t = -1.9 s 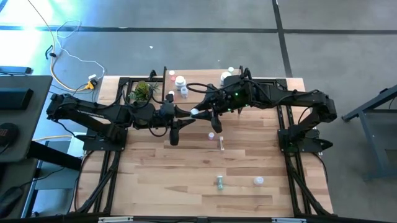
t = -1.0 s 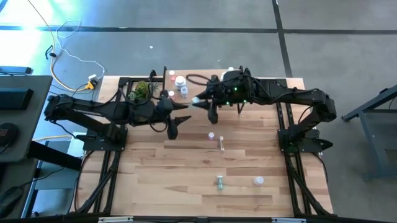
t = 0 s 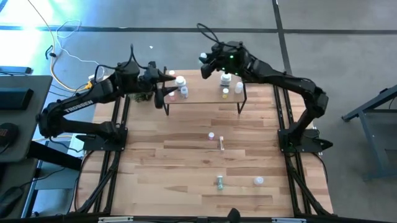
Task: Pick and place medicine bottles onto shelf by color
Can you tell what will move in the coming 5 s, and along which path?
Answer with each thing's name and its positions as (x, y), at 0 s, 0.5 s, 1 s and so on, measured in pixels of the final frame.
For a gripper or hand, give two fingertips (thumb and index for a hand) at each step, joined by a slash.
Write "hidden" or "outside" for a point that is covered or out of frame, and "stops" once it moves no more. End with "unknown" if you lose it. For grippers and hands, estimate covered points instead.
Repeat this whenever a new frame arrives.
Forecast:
green bottle with white cap: (203, 58) (205, 53) (202, 57) hidden hidden hidden hidden hidden (201, 76) hidden hidden
robot's left gripper: (176, 79)/(178, 88) (171, 72)/(174, 80) stops
robot's right gripper: (200, 58)/(203, 55) (202, 52)/(205, 50) (199, 61)/(202, 59) (196, 70)/(199, 69) (197, 73)/(200, 71) (199, 75)/(202, 73) (198, 76)/(203, 73) (197, 76)/(202, 72) (197, 70)/(202, 66) (199, 76)/(204, 72) (204, 87)/(209, 82)

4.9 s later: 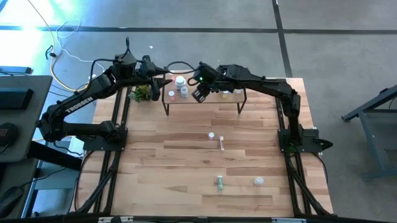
robot's left gripper: (170, 72)/(172, 80) (171, 75)/(174, 83) (174, 79)/(176, 87) (174, 80)/(176, 89) (174, 81)/(176, 88) (174, 84)/(176, 91) (176, 88)/(177, 95) stops
robot's right gripper: (201, 86)/(206, 82) (218, 90)/(223, 85) (229, 97)/(235, 92) (246, 116)/(252, 112) (255, 136)/(262, 131) (257, 163)/(263, 157) (258, 178)/(264, 171) (258, 184)/(263, 176) (258, 183)/(263, 176) (257, 180)/(260, 177) (245, 167)/(247, 163)

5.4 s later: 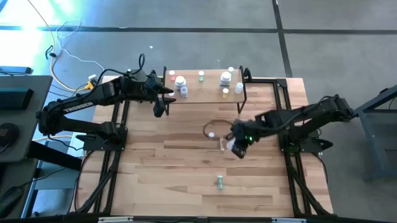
white medicine bottle: (232, 144) (225, 113) (223, 90) (221, 72) (219, 69) (213, 86) hidden hidden hidden hidden hidden
hand on the left: outside outside outside outside outside outside outside outside outside (367, 51)/(358, 54) (349, 70)/(346, 75)
robot's right gripper: (234, 146)/(236, 142) (225, 115)/(228, 112) (226, 88)/(230, 86) (221, 72)/(225, 70) (220, 69)/(224, 67) (215, 87)/(218, 84) (214, 94)/(217, 91) (217, 96)/(220, 92) stops

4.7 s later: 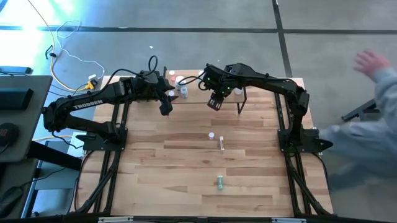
hand on the left: (367, 51)/(358, 54) (338, 82)/(337, 90) (325, 36)/(318, 42) (341, 3)/(331, 15) (314, 2)/(303, 9) outside outside outside outside outside outside
hand on the right: outside (373, 38)/(363, 32) (352, 26)/(337, 25) outside outside outside outside outside outside outside outside
robot's left gripper: (175, 89)/(178, 97) (175, 89)/(178, 97) (175, 89)/(178, 97) (178, 95)/(180, 103) (181, 103)/(182, 111) (192, 110)/(192, 118) (201, 117)/(202, 126) (206, 120)/(207, 129) (211, 126)/(211, 135) (212, 131)/(212, 139) (213, 131)/(213, 139)
robot's right gripper: (215, 98)/(217, 94) (215, 98)/(218, 93) (214, 94)/(217, 88) (213, 93)/(217, 87) (207, 88)/(212, 82) (207, 78)/(212, 71) (212, 71)/(218, 65) stops

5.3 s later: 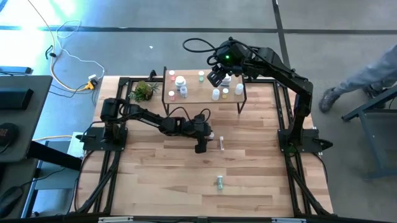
purple bottle with white cap: (211, 136) (211, 136) (211, 136) (209, 123) (201, 102) (196, 87) (197, 83) (199, 82) (202, 83) (203, 85) hidden
robot's left gripper: (212, 132)/(212, 140) (212, 133)/(212, 138) (212, 133)/(212, 137) (211, 122)/(211, 126) (204, 101)/(205, 107) (195, 82)/(198, 87) (198, 81)/(201, 85) (199, 80)/(202, 84) (201, 78)/(204, 82) (203, 82)/(206, 86) (203, 82)/(206, 86)
robot's right gripper: (213, 68)/(219, 63) (213, 68)/(219, 62) (213, 68)/(219, 63) (213, 68)/(219, 63) (213, 66)/(220, 61) (213, 63)/(220, 58) (214, 61)/(221, 56) stops

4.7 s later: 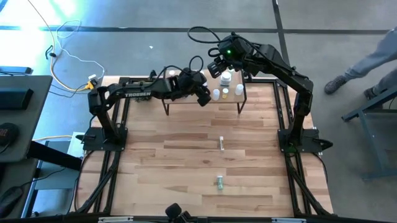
robot's left gripper: (203, 82)/(206, 86) (203, 82)/(206, 86) (202, 81)/(207, 88) (201, 80)/(206, 88) (196, 80)/(201, 88) (186, 91)/(189, 100) (173, 108)/(176, 117) (174, 123)/(177, 131) (171, 132)/(175, 140) stops
robot's right gripper: (216, 60)/(223, 55) (216, 60)/(223, 55) (216, 60)/(223, 55) (216, 60)/(223, 55) (217, 68)/(224, 64) (223, 80)/(229, 75) (229, 90)/(235, 84) (240, 108)/(246, 103) (227, 123)/(232, 120) (224, 130)/(230, 127) (217, 129)/(222, 126)

